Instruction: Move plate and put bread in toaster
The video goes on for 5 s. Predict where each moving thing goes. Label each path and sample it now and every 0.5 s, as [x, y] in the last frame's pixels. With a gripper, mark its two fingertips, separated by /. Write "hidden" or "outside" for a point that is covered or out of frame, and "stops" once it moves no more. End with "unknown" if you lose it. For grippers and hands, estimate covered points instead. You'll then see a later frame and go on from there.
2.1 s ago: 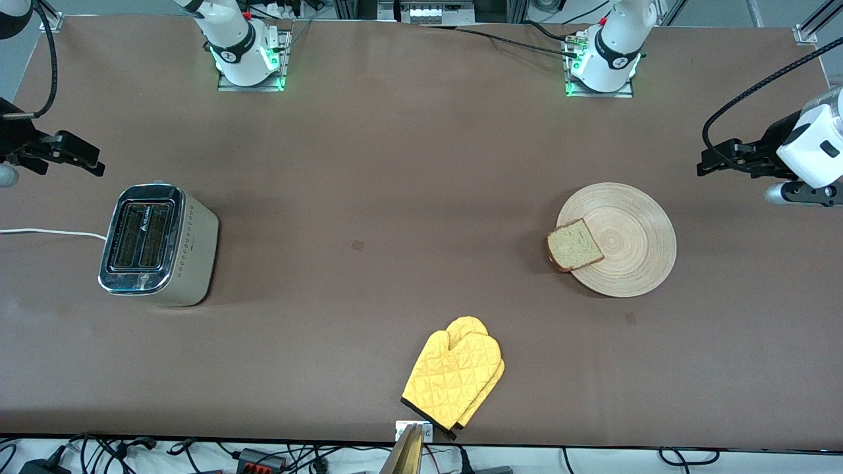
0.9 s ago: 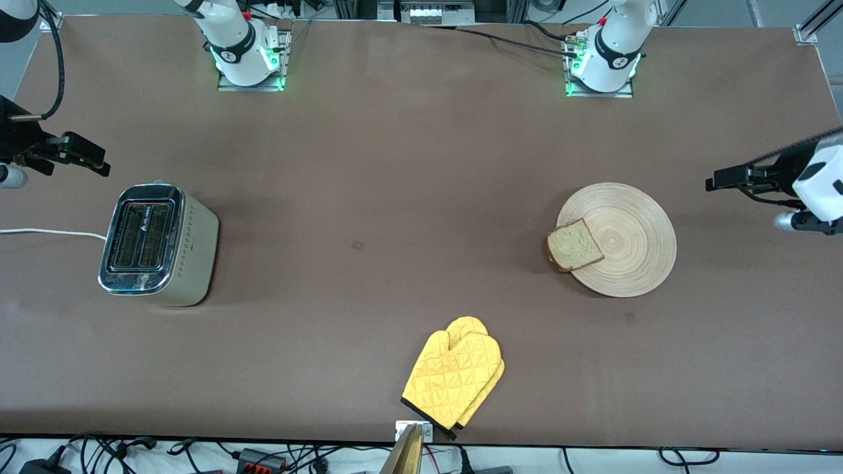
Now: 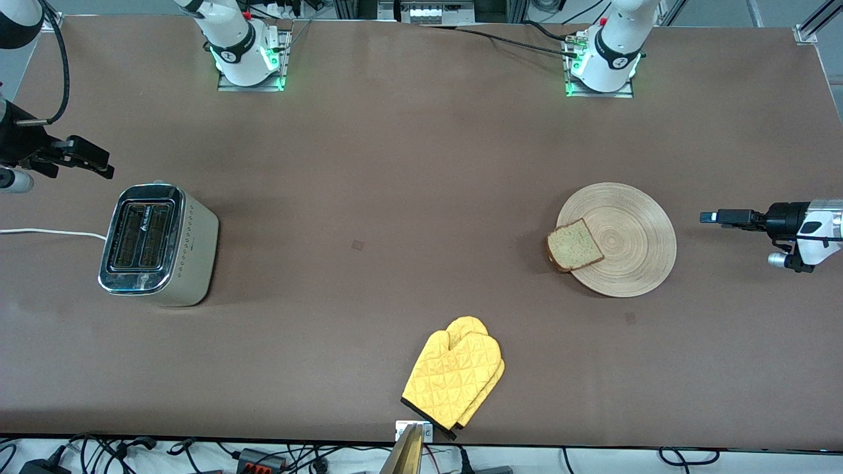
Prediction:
round wooden plate: [616, 240] [616, 240] [616, 240] [615, 240] [607, 241] [595, 241] [558, 235] [515, 225] [480, 222] [451, 227] [432, 232]
slice of bread: [574, 245] [574, 245] [574, 245] [572, 246] [563, 248] [549, 251] [509, 243] [465, 230] [429, 220] [401, 224] [384, 230]
robot's left gripper: [700, 218]/[719, 224] [674, 217]/[689, 219] [663, 223]/[678, 225] [652, 226]/[663, 228] [650, 226]/[653, 226] [644, 222]/[645, 223] [612, 221]/[612, 221] [567, 215]/[567, 216] [534, 219]/[535, 219] [499, 224]/[500, 225] [481, 230]/[482, 231]
robot's right gripper: [59, 173]/[109, 174] [59, 173]/[109, 174] [59, 174]/[109, 175] [58, 176]/[108, 177] [113, 198]/[160, 194] [141, 208]/[187, 202] [162, 211]/[207, 203] [163, 215]/[208, 207] [174, 221]/[219, 214] [204, 228]/[246, 221] [204, 231]/[246, 224]

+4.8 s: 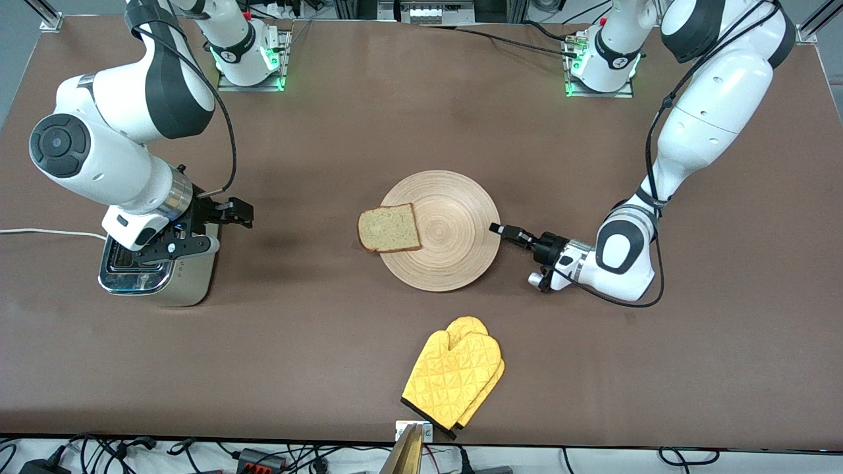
round wooden plate: [439, 230] [426, 235] [413, 235] stops
slice of bread: [390, 228] [377, 233] [365, 233] stops
robot's left gripper: [489, 226]/[490, 227] [475, 231]/[476, 232] [461, 231]/[463, 232] [460, 230]/[461, 232] [464, 233]/[470, 239] [491, 251]/[496, 257] [551, 262]/[555, 270] [595, 256]/[603, 265] [649, 250]/[667, 261] [706, 236]/[749, 245] [720, 223]/[770, 231]
robot's right gripper: [204, 231]/[246, 224] [207, 234]/[249, 226] [215, 236]/[256, 228] [232, 236]/[271, 231] [264, 233]/[299, 229] [301, 241]/[333, 241] [320, 239]/[348, 242] [325, 238]/[351, 240] stops

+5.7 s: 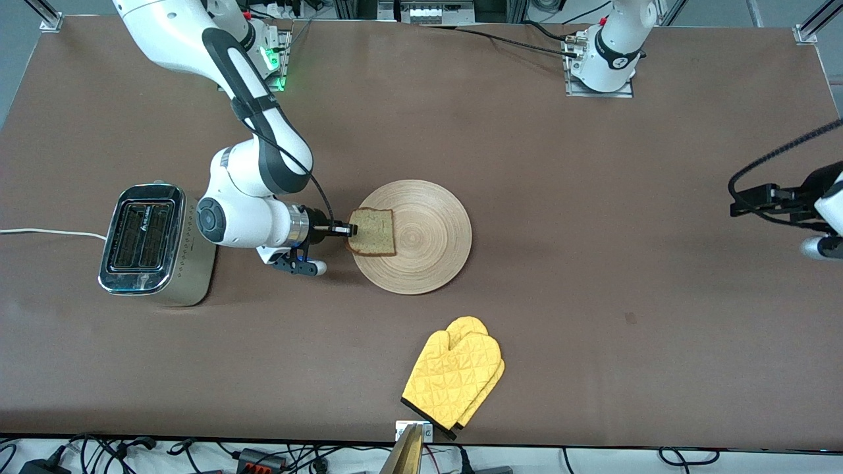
slice of bread: [373, 232] [325, 218] [207, 206] [119, 208] [128, 226] [135, 230] [142, 233] [147, 233] [152, 232] stops
robot's left gripper: [733, 212]/[787, 217] [712, 177]/[767, 181] [711, 169]/[763, 169] stops
robot's right gripper: [349, 228]/[353, 229] [315, 217]/[319, 217] [184, 200]/[189, 200] [99, 198]/[104, 199] [105, 220]/[110, 220] [114, 224]/[119, 225] [122, 230]/[127, 230] [129, 229]/[133, 230] [121, 227]/[144, 230] [75, 223]/[124, 231] [64, 218]/[114, 226]

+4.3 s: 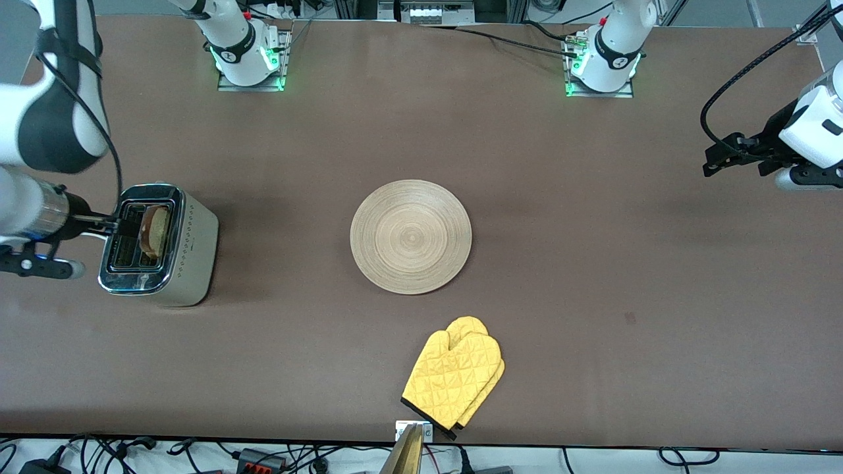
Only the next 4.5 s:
robot's right gripper: [92, 224]/[134, 231] [67, 220]/[117, 229] [62, 217]/[109, 226] [37, 208]/[85, 215] [45, 183]/[93, 190] [46, 175]/[94, 181] [45, 175]/[93, 181] [41, 173]/[89, 179] stops

